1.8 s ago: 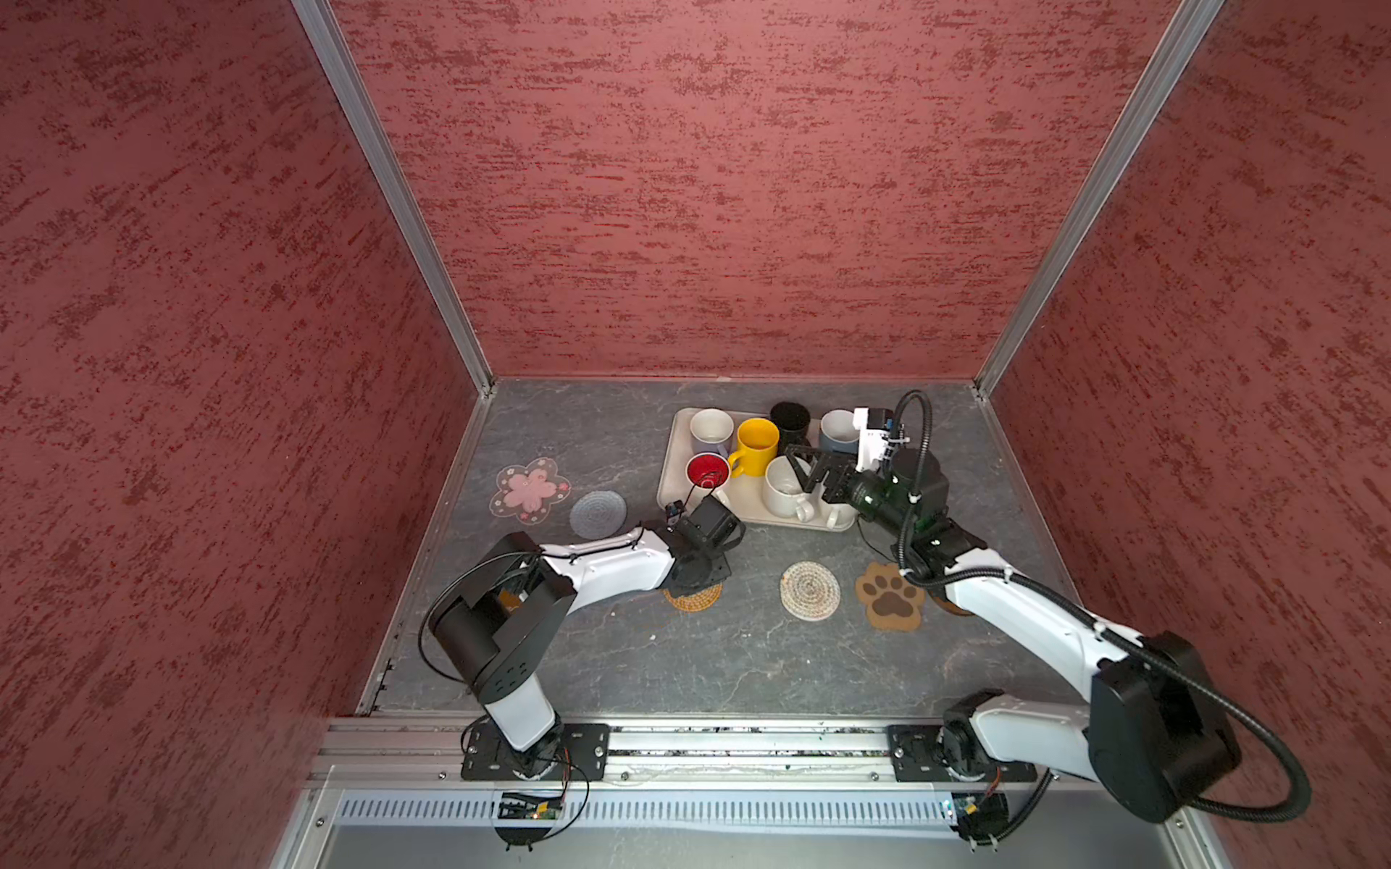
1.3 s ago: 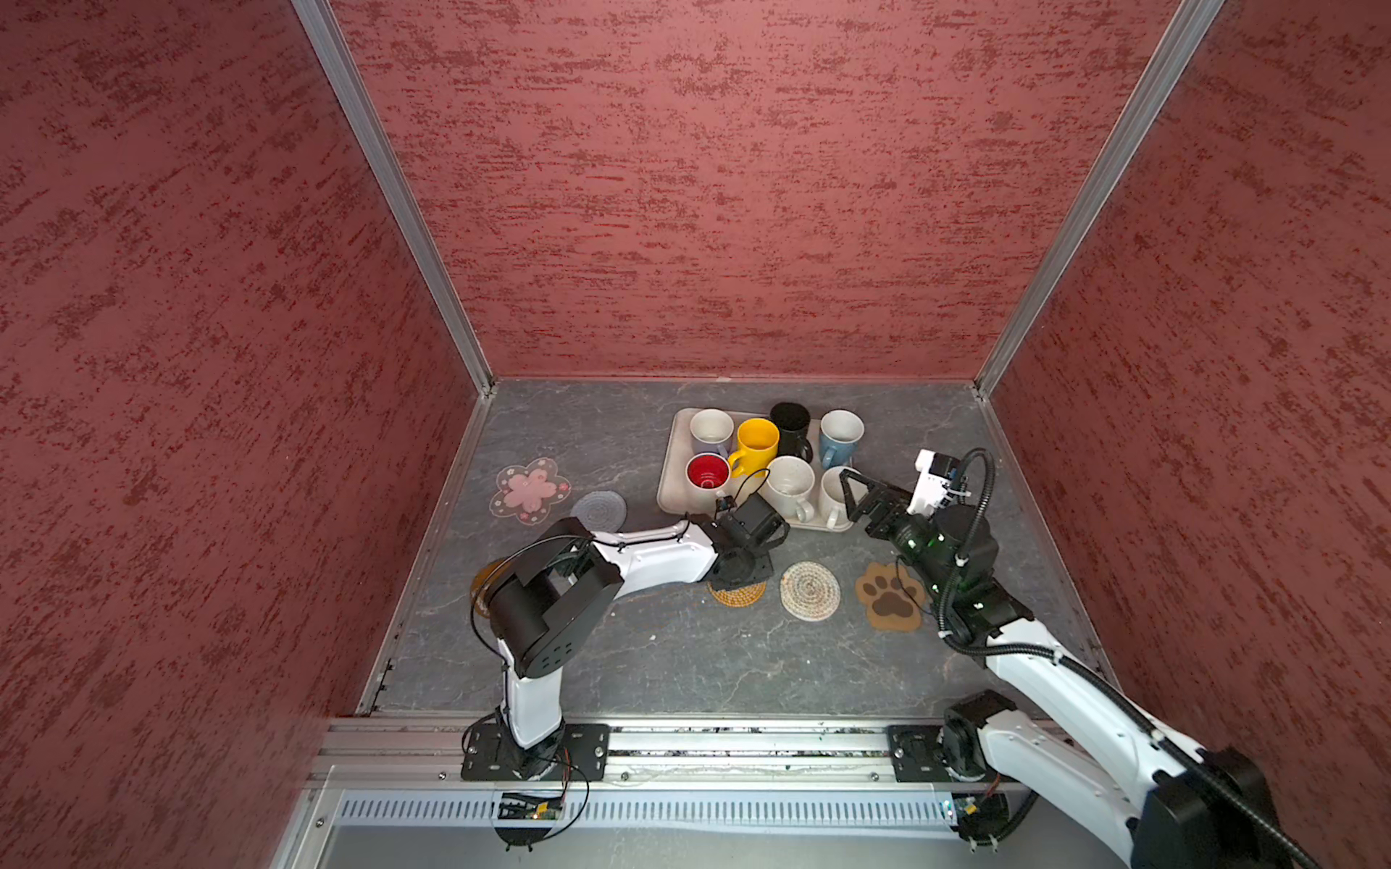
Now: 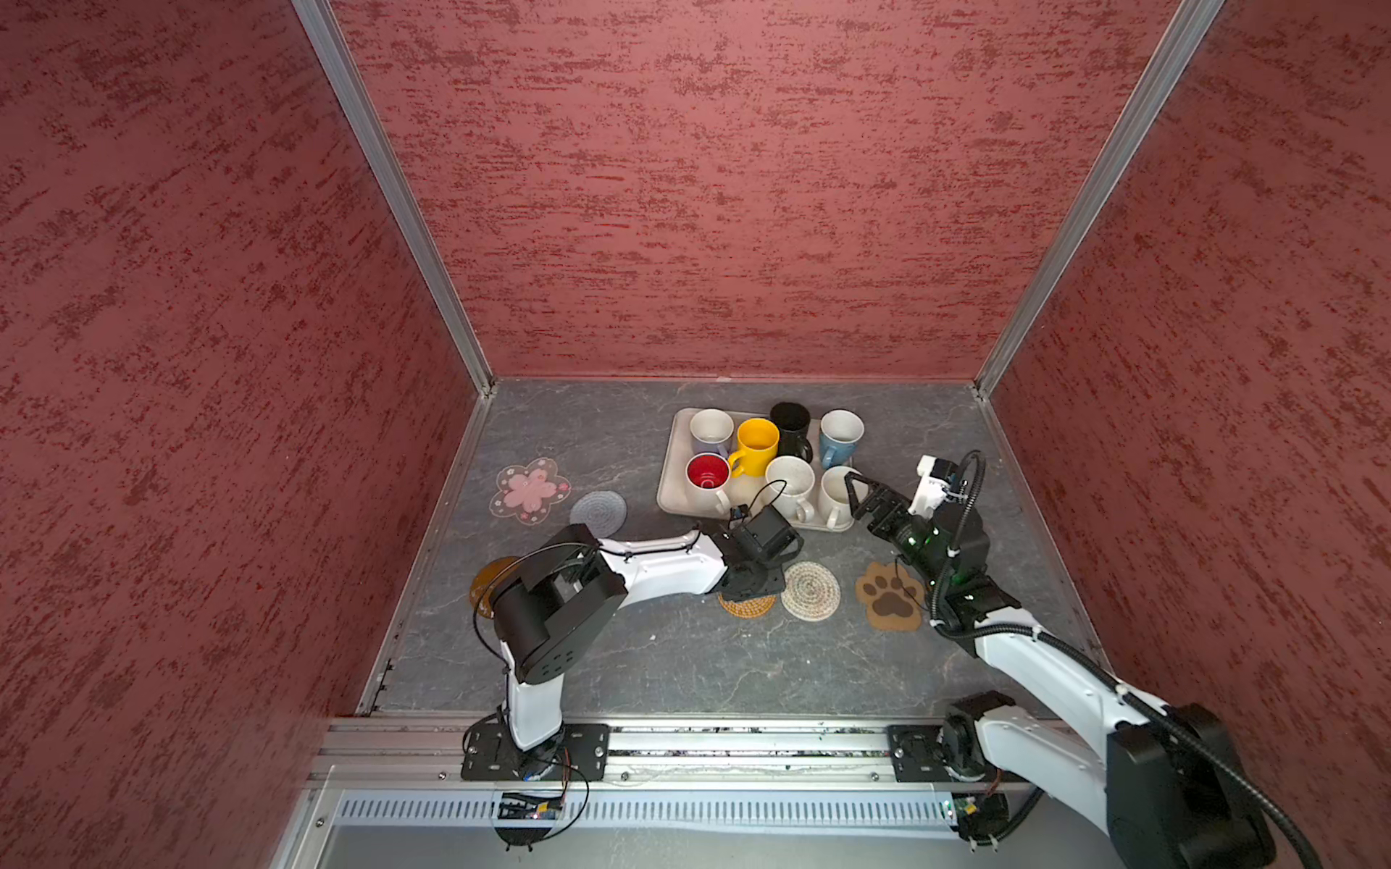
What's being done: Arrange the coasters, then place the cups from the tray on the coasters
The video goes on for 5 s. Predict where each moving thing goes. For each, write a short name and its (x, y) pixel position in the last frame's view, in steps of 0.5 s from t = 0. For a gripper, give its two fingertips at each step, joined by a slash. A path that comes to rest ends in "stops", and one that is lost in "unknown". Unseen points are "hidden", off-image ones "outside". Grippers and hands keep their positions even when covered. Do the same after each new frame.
robot's left gripper: (753, 585)/(775, 580) (730, 558)/(755, 553) (656, 538)/(691, 526) (586, 559)/(640, 537) (568, 571)/(615, 548) (571, 542)/(616, 519) (578, 519)/(618, 500) (582, 521)/(614, 505) (589, 507)/(616, 496) (590, 517)/(614, 507) (593, 520)/(615, 512)
robot's right gripper: (849, 474)/(879, 492) (846, 478)/(877, 493) (800, 469)/(836, 472) (736, 483)/(774, 478) (721, 481)/(759, 476) (724, 504)/(761, 498) (744, 504)/(781, 496) stops

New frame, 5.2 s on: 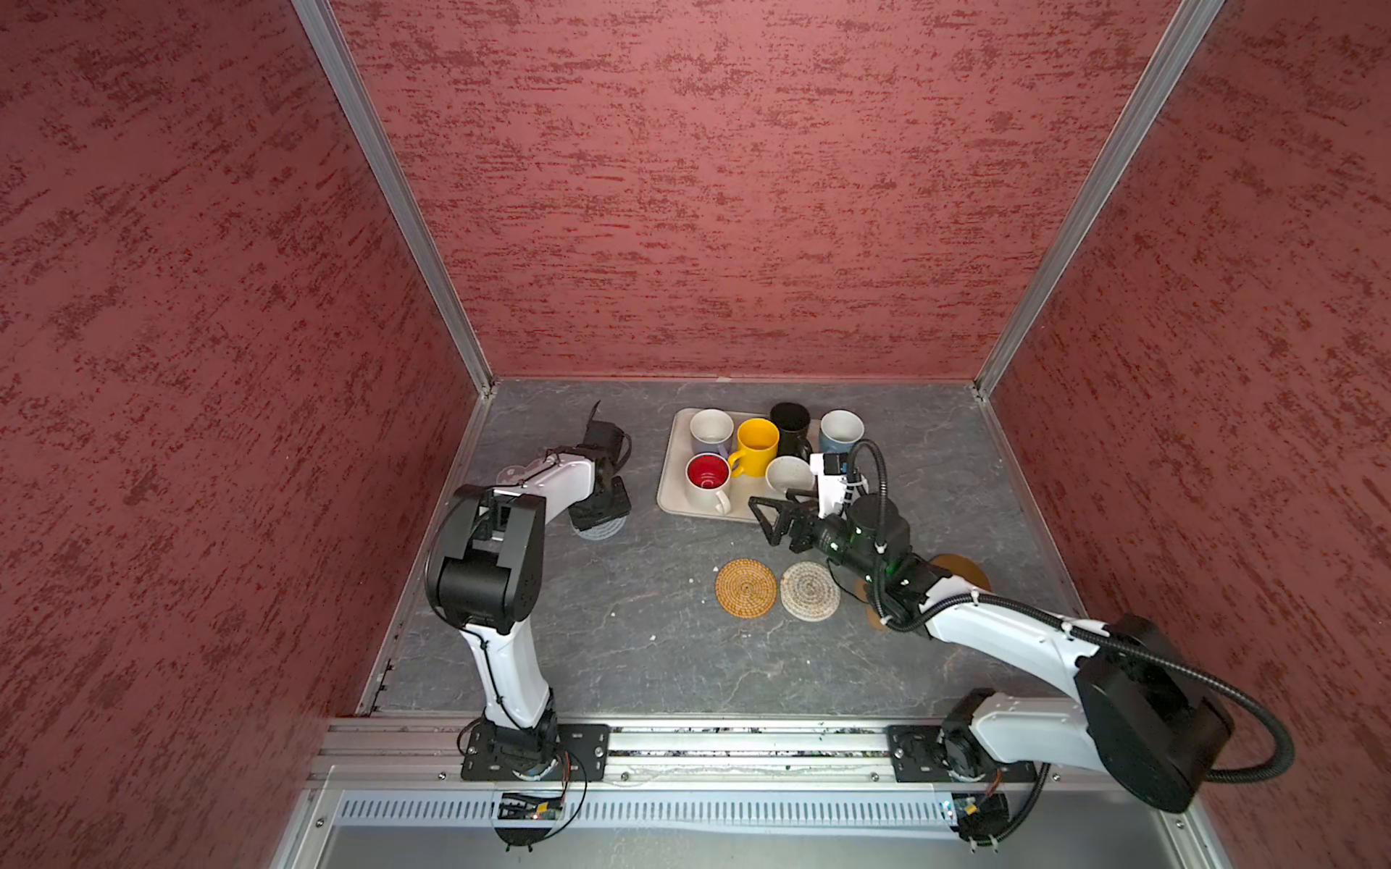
grey round coaster: (600, 517) (617, 543) (648, 578) (658, 584) (662, 583) (667, 580) (681, 579) (683, 584) stops
robot's left gripper: (594, 522)/(616, 514) (612, 548)/(635, 542) (643, 584)/(667, 583) (671, 590)/(695, 591) (653, 578)/(678, 575) (645, 584)/(668, 580) (664, 584)/(686, 582) (664, 587)/(687, 585) (660, 597)/(683, 595) (659, 581)/(685, 578) (602, 473)/(633, 460)
robot's right gripper: (750, 500)/(786, 493) (763, 491)/(802, 483) (773, 485)/(815, 477) (774, 486)/(817, 478) (774, 486)/(817, 479) (772, 489)/(815, 482) (773, 488)/(816, 482) (773, 488)/(816, 482) (772, 489)/(815, 483) (773, 489)/(815, 484) (745, 465)/(784, 459)

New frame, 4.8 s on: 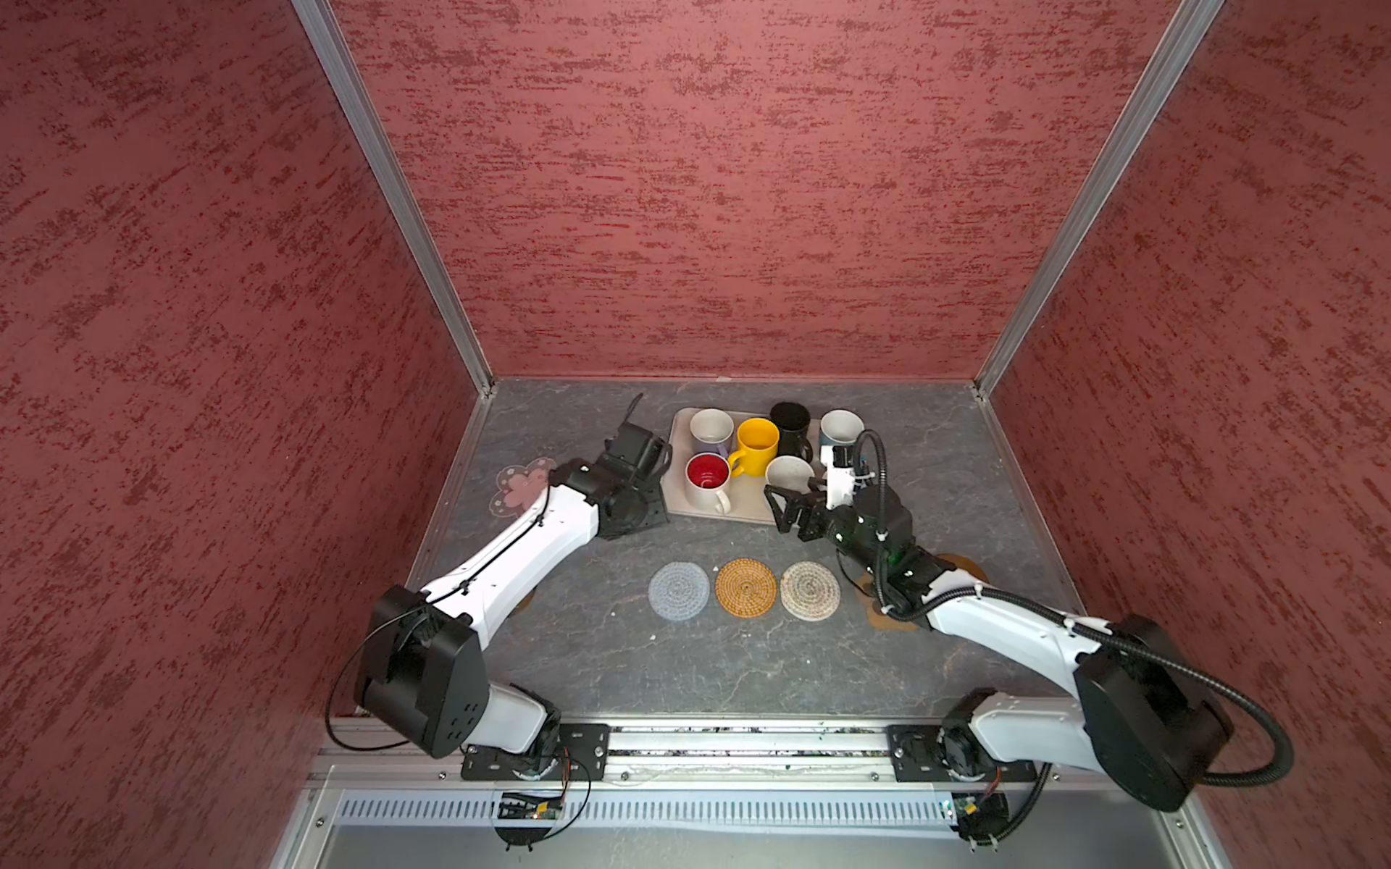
robot's left gripper: (629, 521)/(659, 513) (567, 427)/(597, 412) (538, 437)/(566, 423) (507, 449)/(537, 437) (500, 459)/(533, 446) (503, 457)/(538, 443) (510, 469)/(543, 457) (520, 473)/(554, 463) (527, 473)/(560, 462) (510, 465)/(547, 452) (508, 468)/(544, 455)
robot's right gripper: (767, 488)/(808, 482) (703, 450)/(741, 441) (670, 460)/(706, 448) (658, 472)/(693, 459) (658, 476)/(693, 461) (661, 481)/(696, 466) (670, 490)/(706, 476) stops

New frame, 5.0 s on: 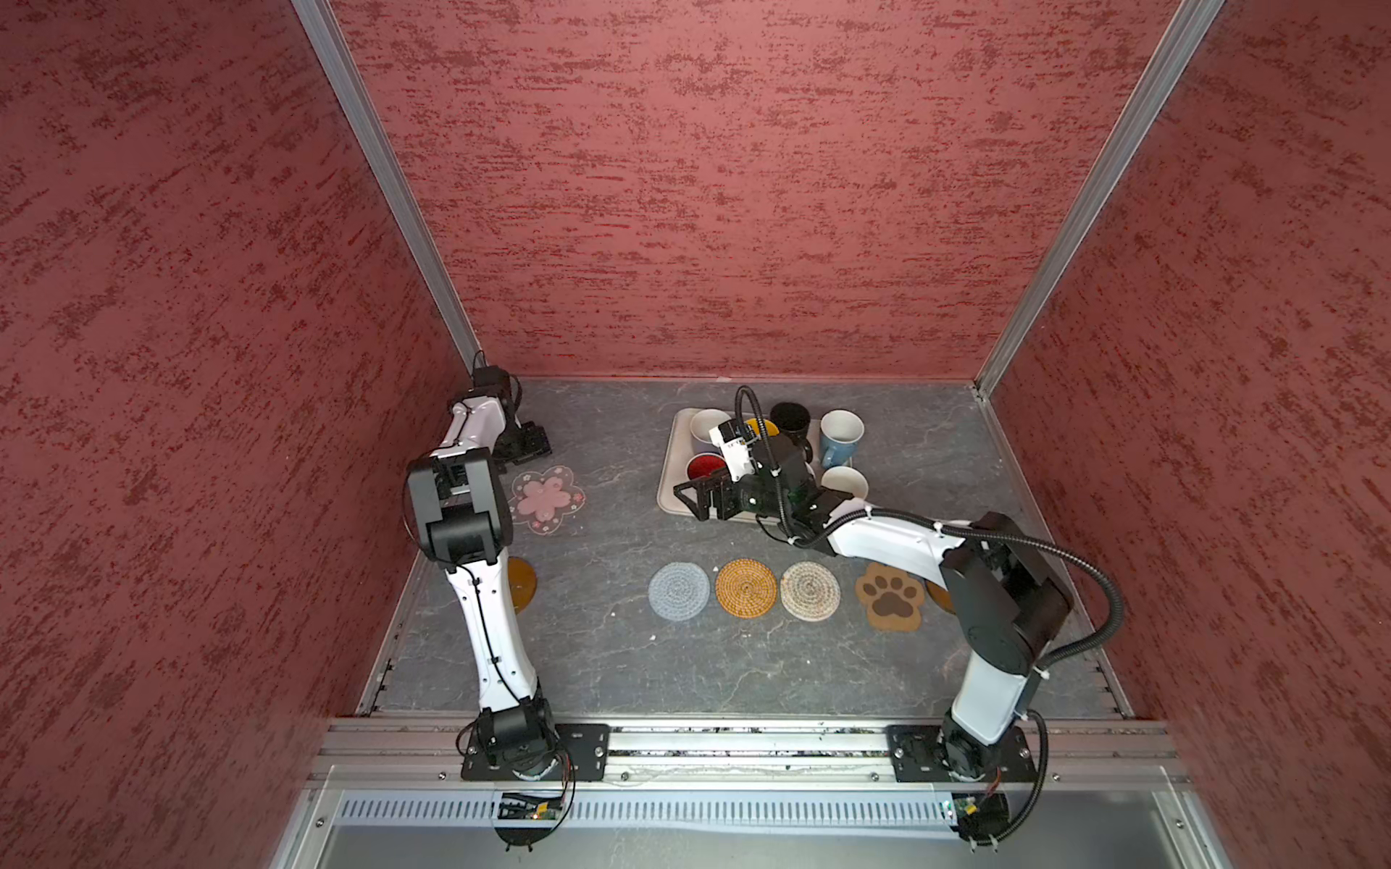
pink flower coaster: (546, 498) (546, 498) (547, 504) (559, 519) (583, 528) (600, 532) stops
robot's left gripper: (508, 468)/(544, 455) (511, 478)/(546, 465) (518, 483)/(552, 471) (536, 501)/(570, 489) (555, 517)/(589, 504) (566, 532)/(599, 522) (562, 528)/(601, 518) (570, 496)/(609, 489) (578, 487)/(617, 482) (589, 494)/(625, 492) (594, 503)/(627, 502)
robot's right gripper: (677, 488)/(713, 474) (684, 500)/(719, 486) (693, 500)/(729, 485) (705, 500)/(741, 484) (720, 508)/(756, 491) (734, 518)/(769, 500) stops

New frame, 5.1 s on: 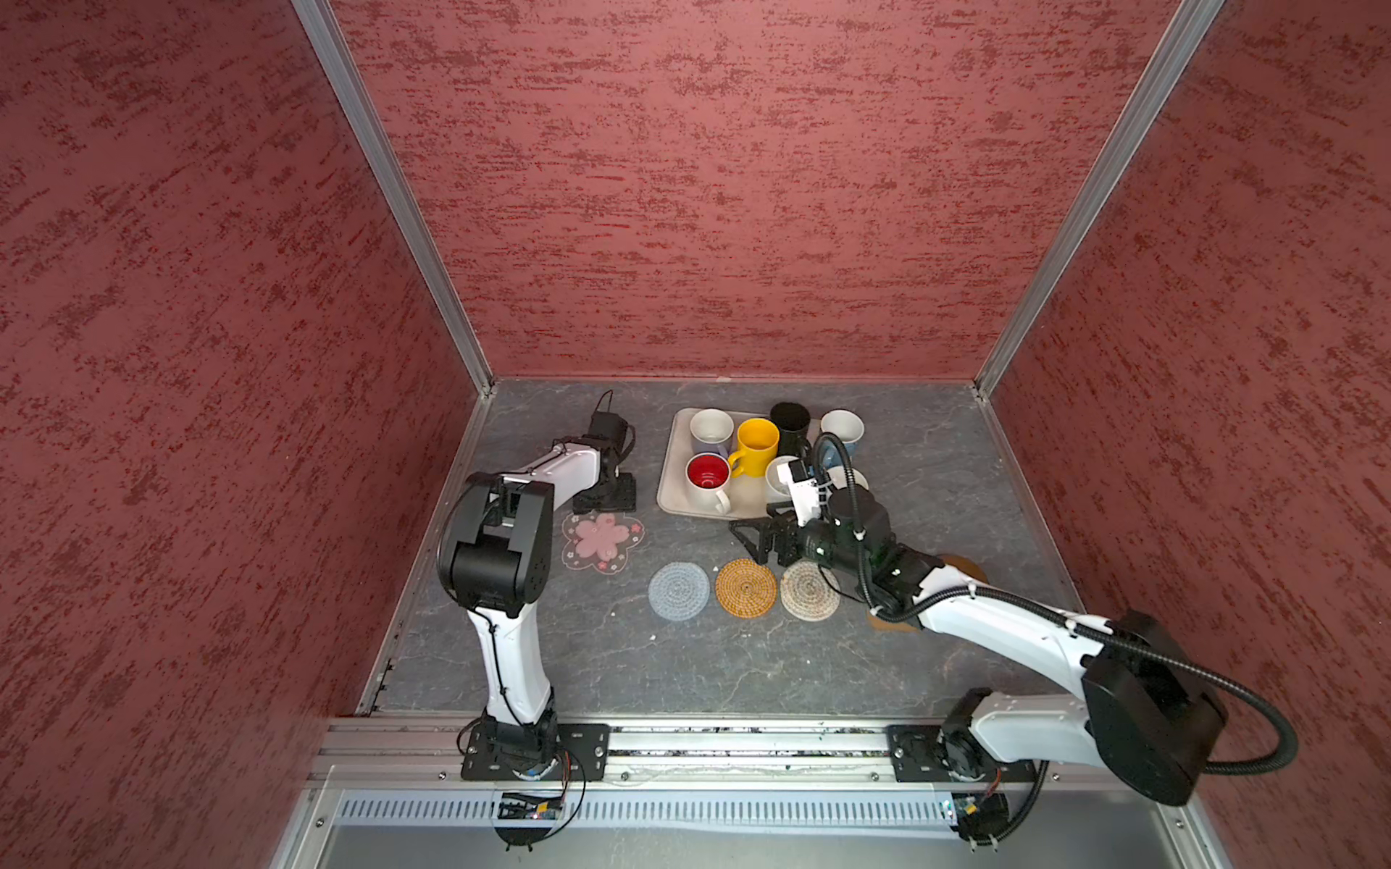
pink flower coaster: (602, 539) (600, 558) (593, 571) (585, 580) (585, 578) (585, 578) (585, 578) (588, 588) stops
robot's left gripper: (593, 508)/(626, 507) (590, 529)/(623, 527) (587, 546)/(620, 545) (584, 560)/(618, 558) (569, 532)/(609, 523) (582, 523)/(615, 516) (584, 538)/(616, 530) (586, 553)/(619, 543) (578, 545)/(616, 533) (508, 548)/(542, 515) (482, 616)/(508, 560)
robot's right gripper: (731, 524)/(766, 509) (740, 529)/(775, 514) (745, 534)/(779, 520) (746, 534)/(780, 521) (746, 535)/(780, 522) (747, 538)/(782, 525) (749, 536)/(784, 523) (754, 533)/(788, 519) (753, 539)/(787, 524) (730, 526)/(765, 511) (695, 529)/(731, 511)

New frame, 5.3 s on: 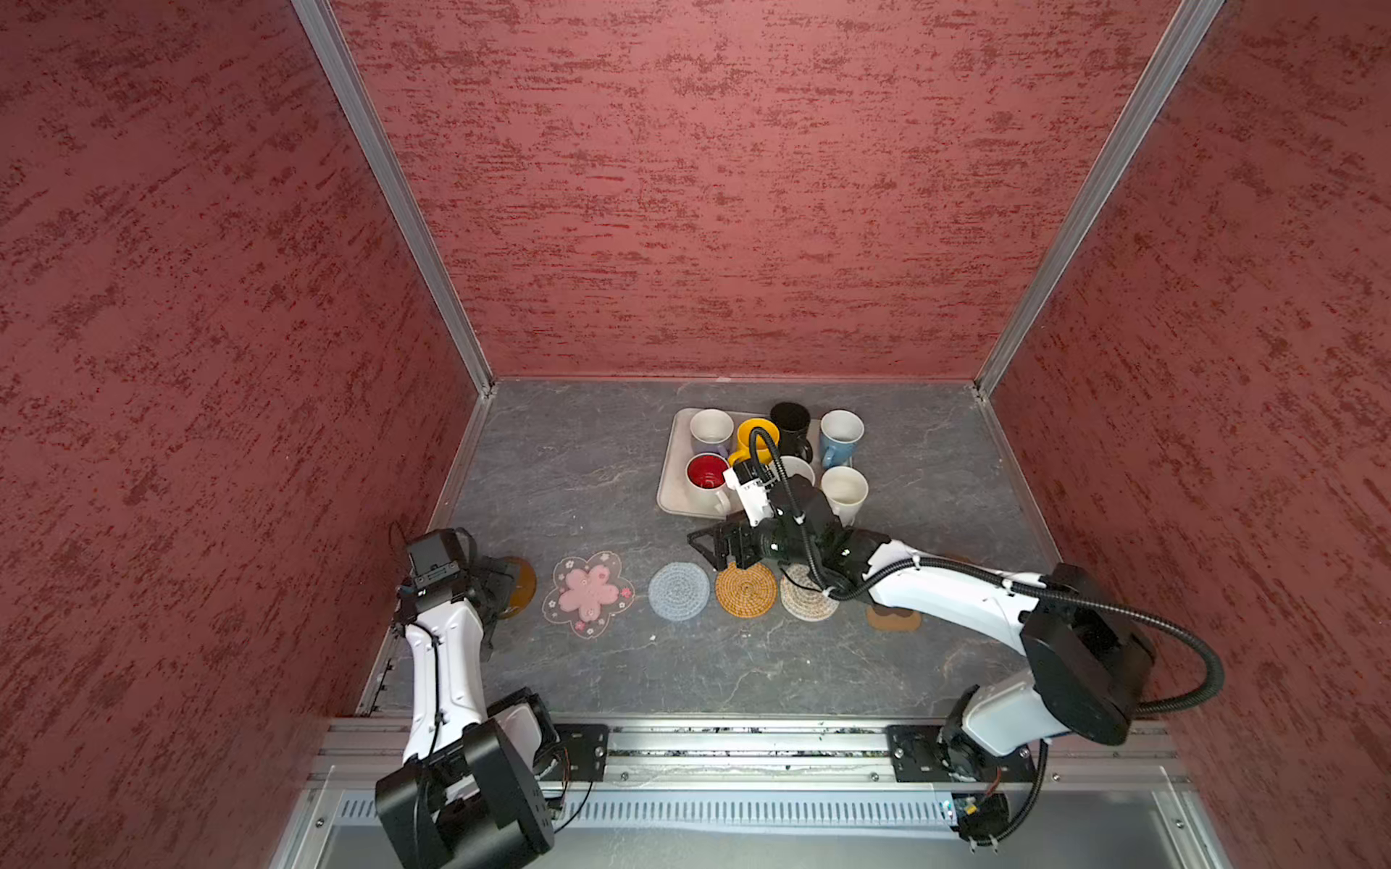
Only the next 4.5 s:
robot's left gripper: (487, 637)/(508, 578) (487, 626)/(505, 575) (485, 613)/(502, 568) (484, 605)/(500, 563) (472, 582)/(498, 529) (511, 529)/(552, 487) (620, 476)/(672, 457) (661, 466)/(715, 463) (669, 489)/(719, 493) (690, 491)/(735, 494)
robot's right gripper: (688, 539)/(725, 521) (684, 542)/(721, 525) (677, 539)/(714, 523) (675, 540)/(712, 523) (677, 534)/(714, 516) (713, 516)/(756, 500) (784, 512)/(831, 515) (813, 512)/(858, 522) (817, 510)/(864, 519) (815, 497)/(862, 502)

